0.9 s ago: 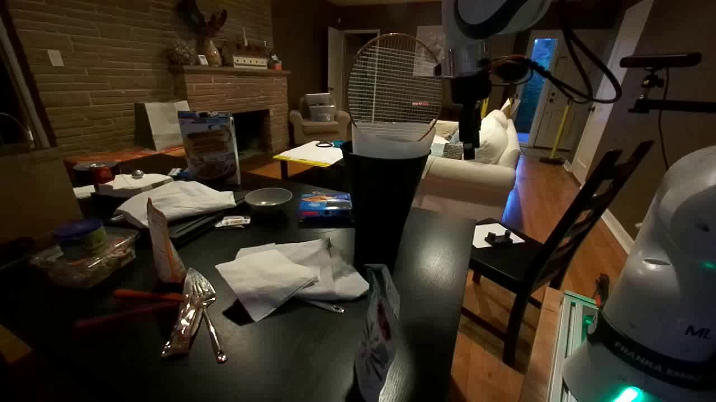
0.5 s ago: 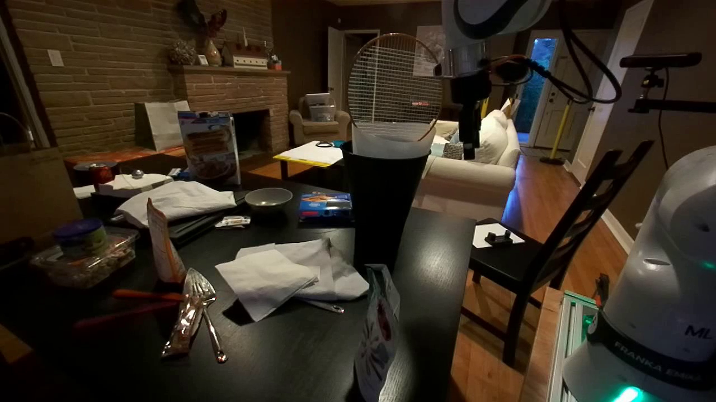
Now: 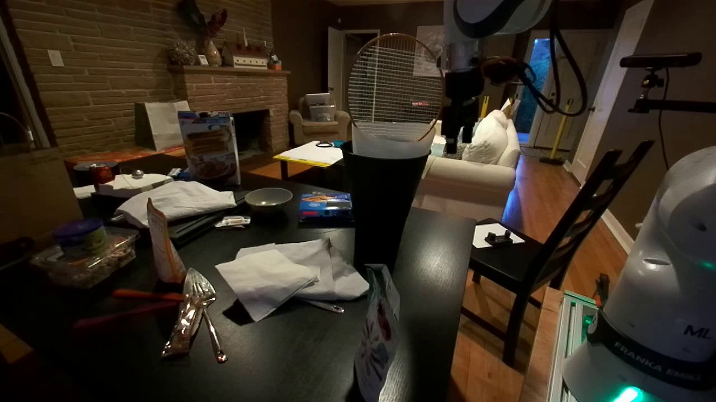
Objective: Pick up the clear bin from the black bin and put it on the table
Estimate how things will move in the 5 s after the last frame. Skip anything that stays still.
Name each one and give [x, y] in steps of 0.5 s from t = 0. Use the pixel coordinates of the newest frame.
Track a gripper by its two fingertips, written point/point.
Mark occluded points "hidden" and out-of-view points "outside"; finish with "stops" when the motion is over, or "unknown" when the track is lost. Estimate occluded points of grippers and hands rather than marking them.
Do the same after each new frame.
clear plastic bin: [388, 180] [388, 180] [388, 180] [388, 180] [388, 180] [388, 180] [388, 180] [386, 180] [384, 181] [413, 134] [442, 87]
small racket with red handle: [392, 121] [392, 121] [392, 121] [392, 121] [392, 121] [392, 121] [392, 121] [388, 120] [384, 118] [417, 79] [449, 39]
gripper: [467, 142]/[452, 152] [467, 130]/[445, 134] [464, 131]/[438, 135] [460, 122]/[429, 124] [459, 132]/[427, 130] [448, 134]/[417, 128] [437, 149]/[415, 146] [427, 152]/[421, 151] [424, 144]/[422, 144] [424, 95]/[423, 94] [446, 22]/[445, 21]

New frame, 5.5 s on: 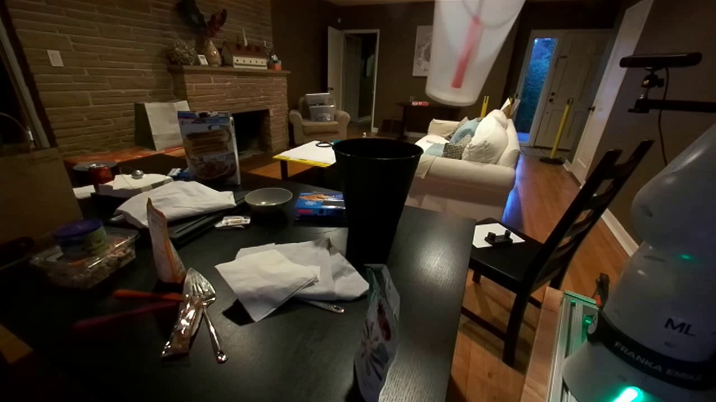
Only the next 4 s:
clear plastic bin: [469, 44] [491, 92] [478, 145] [442, 168] [421, 166] [437, 164] [440, 171] [443, 178] [445, 182]
small racket with red handle: [480, 2] [499, 42] [486, 91] [449, 113] [429, 109] [444, 107] [446, 114] [448, 121] [450, 125]
black bin: [376, 199] [376, 199] [376, 199] [366, 195] [348, 187] [351, 197] stops
gripper: outside [556, 51]/[555, 50] [522, 128]/[521, 127] [479, 145]/[478, 144] [458, 144]/[457, 144] [481, 138]/[480, 137] [487, 138]/[486, 138] [485, 150]/[484, 150] [492, 136]/[479, 130]

